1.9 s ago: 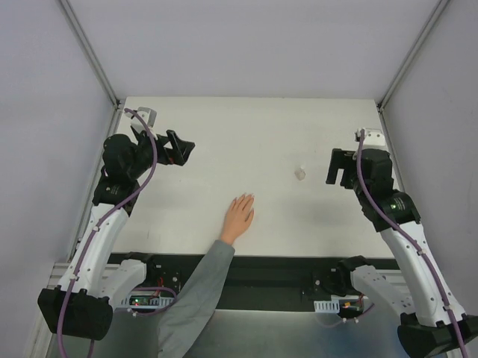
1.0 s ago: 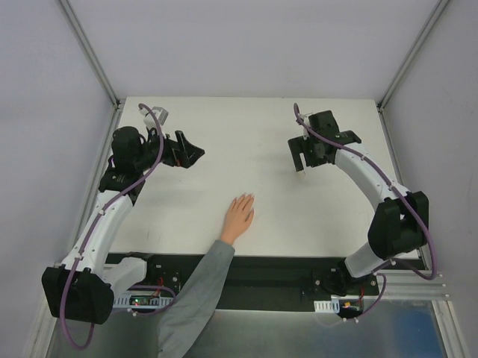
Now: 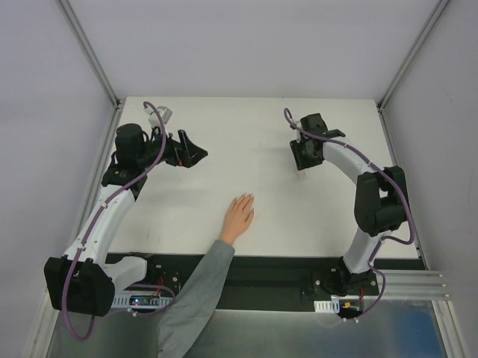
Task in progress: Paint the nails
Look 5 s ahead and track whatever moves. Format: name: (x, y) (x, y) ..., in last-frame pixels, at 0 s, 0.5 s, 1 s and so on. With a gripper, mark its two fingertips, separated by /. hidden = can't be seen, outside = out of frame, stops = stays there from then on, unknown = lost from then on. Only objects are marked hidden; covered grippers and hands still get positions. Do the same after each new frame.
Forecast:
clear nail polish bottle: (301, 175) (301, 175) (298, 176) (271, 183) (249, 188) (239, 189) (237, 189) (237, 192) (235, 192) (232, 181) (223, 166)
white nail polish brush cap: (302, 168) (302, 168) (300, 170) (276, 176) (255, 182) (246, 183) (243, 183) (241, 186) (240, 186) hidden (226, 158)
robot's left gripper: (189, 145)/(208, 150) (189, 145)/(208, 151) (197, 146)/(213, 152) (237, 173)/(239, 195) (240, 180)/(237, 199) (240, 184)/(237, 198) (240, 190)/(238, 197) (241, 190)/(238, 198) (240, 192)/(238, 198) (238, 180)/(239, 185) (225, 164)/(228, 168)
robot's right gripper: (299, 169)/(307, 166) (300, 169)/(304, 168) (297, 171)/(300, 169) (272, 178)/(275, 176) (254, 184)/(256, 182) (245, 181)/(247, 179) (241, 181)/(243, 179) (240, 186)/(242, 184) (239, 185)/(240, 183) (232, 180)/(249, 170) (230, 153)/(245, 153)

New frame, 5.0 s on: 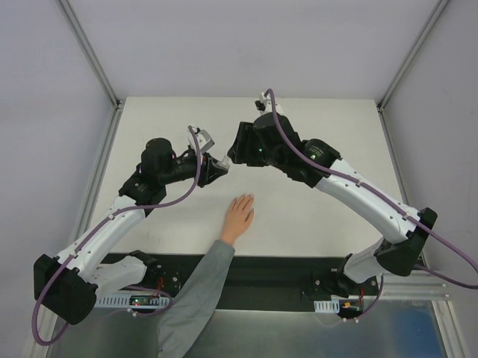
clear nail polish bottle: (223, 166) (221, 168) (229, 186) (230, 189) (217, 166) (210, 161) (216, 173) (222, 191) (217, 176) (210, 166) (208, 166)
white nail polish brush cap: (226, 158) hidden hidden (233, 182) (221, 158) hidden hidden hidden hidden (213, 158) hidden
robot's left gripper: (225, 164)/(228, 168) (223, 162)/(227, 166) (234, 188)/(234, 193) (235, 193)/(234, 199) (221, 162)/(224, 167) (214, 156)/(218, 161) (221, 170)/(224, 175) (228, 191)/(228, 197) (221, 173)/(223, 178) (214, 161)/(217, 166) (214, 162)/(217, 167)
robot's right gripper: (229, 153)/(245, 153) (220, 154)/(227, 154) (229, 182)/(230, 180) (230, 191)/(229, 180) (221, 159)/(240, 156) (207, 147)/(219, 147) (213, 163)/(216, 161) (218, 187)/(217, 184) (210, 167)/(224, 158) (213, 154)/(228, 151) (206, 157)/(215, 155)

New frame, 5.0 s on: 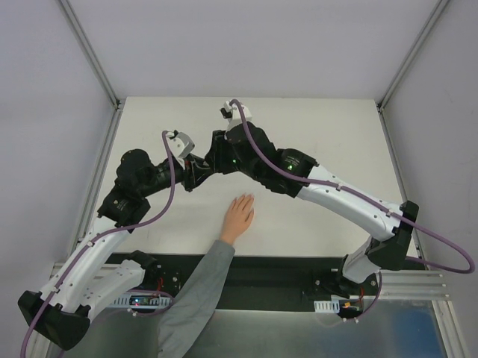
clear nail polish bottle: (208, 166) (218, 177) (221, 183) (216, 176) (215, 173) (218, 179) (219, 186) (213, 177) (208, 168) (208, 170) (213, 180)
robot's left gripper: (214, 162)/(217, 167) (223, 175)/(225, 180) (226, 184)/(226, 190) (221, 170)/(223, 175) (217, 168)/(220, 173) (220, 172)/(222, 177) (225, 189)/(225, 194) (219, 174)/(221, 179) (210, 164)/(214, 169) (209, 163)/(213, 168) (224, 188)/(224, 193)
robot's right gripper: (207, 157)/(215, 155) (214, 169)/(216, 166) (218, 178)/(218, 172) (213, 165)/(231, 156) (211, 157)/(223, 154) (215, 162)/(217, 161) (217, 180)/(217, 178) (216, 174)/(227, 161) (207, 152)/(226, 145) (203, 158)/(212, 155) (215, 182)/(215, 180)

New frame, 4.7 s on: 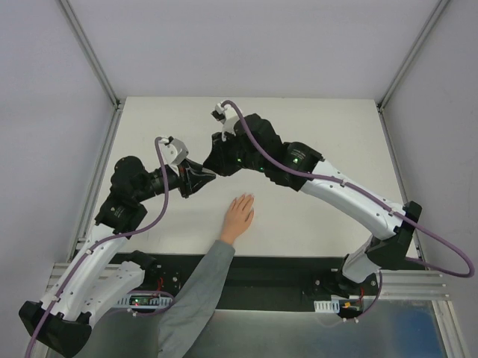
clear nail polish bottle: (209, 172) (217, 188) (213, 178) (208, 166) (212, 176) (217, 189) (213, 179) (210, 174) (212, 182) (217, 191) (213, 175)
white nail polish brush cap: hidden hidden hidden hidden hidden (220, 181) (219, 175) hidden hidden hidden (216, 167)
robot's left gripper: (213, 169)/(216, 174) (224, 191)/(224, 197) (217, 168)/(219, 173) (212, 161)/(215, 166) (216, 169)/(218, 174) (223, 194)/(223, 199) (218, 175)/(220, 180) (215, 170)/(217, 175) (217, 179)/(219, 185) (222, 195)/(222, 201) (217, 171)/(219, 176)
robot's right gripper: (207, 162)/(209, 161) (215, 186)/(215, 183) (217, 167)/(231, 155) (206, 156)/(222, 148) (211, 164)/(213, 163) (217, 189)/(217, 186) (216, 173)/(229, 160) (203, 161)/(214, 154) (210, 170)/(211, 168) (216, 190)/(216, 182) (223, 163)/(241, 154)

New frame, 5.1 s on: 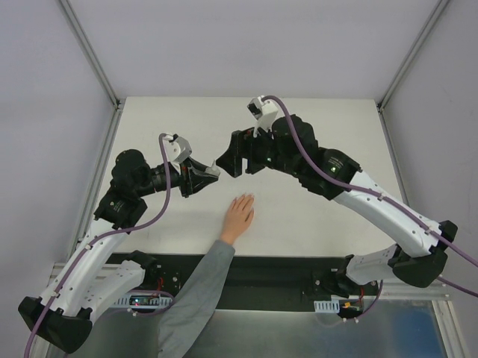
clear nail polish bottle: (212, 172) (211, 174) (217, 197) (214, 182) (211, 172) (211, 172) (212, 172) (212, 172) (212, 172) (212, 172) (212, 159)
white nail polish brush cap: (215, 165) hidden hidden hidden hidden hidden hidden hidden (215, 161) (220, 163) (243, 173)
robot's left gripper: (216, 170)/(218, 175) (215, 170)/(218, 176) (222, 197)/(221, 202) (216, 173)/(219, 178) (215, 170)/(217, 175) (214, 170)/(217, 175) (215, 170)/(218, 176) (215, 171)/(218, 176) (215, 171)/(218, 176) (215, 171)/(218, 176) (211, 160)/(214, 164)
robot's right gripper: (217, 160)/(237, 152) (209, 165)/(213, 163) (215, 191)/(215, 189) (217, 173)/(230, 161) (211, 162)/(225, 155) (211, 164)/(215, 162) (214, 161)/(217, 159) (217, 159)/(220, 157) (213, 158)/(216, 156) (214, 159)/(218, 157) (249, 161)/(253, 160)

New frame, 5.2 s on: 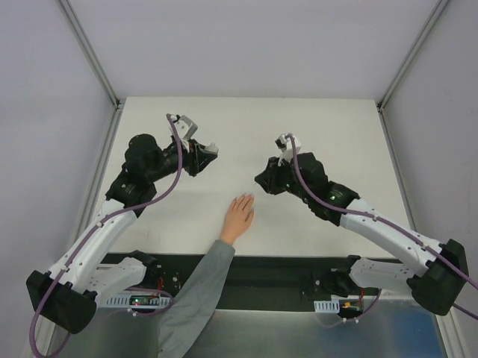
clear nail polish bottle: (211, 149) (220, 149) (222, 149) stops
white nail polish brush cap: (257, 181) (260, 196) (258, 199) (257, 204) stops
robot's left gripper: (213, 148)/(217, 152) (223, 149)/(226, 152) (224, 149)/(228, 152) (225, 150)/(228, 153) stops
robot's right gripper: (256, 177)/(260, 176) (258, 194)/(261, 193) (257, 198)/(260, 198) (256, 202)/(259, 202) stops

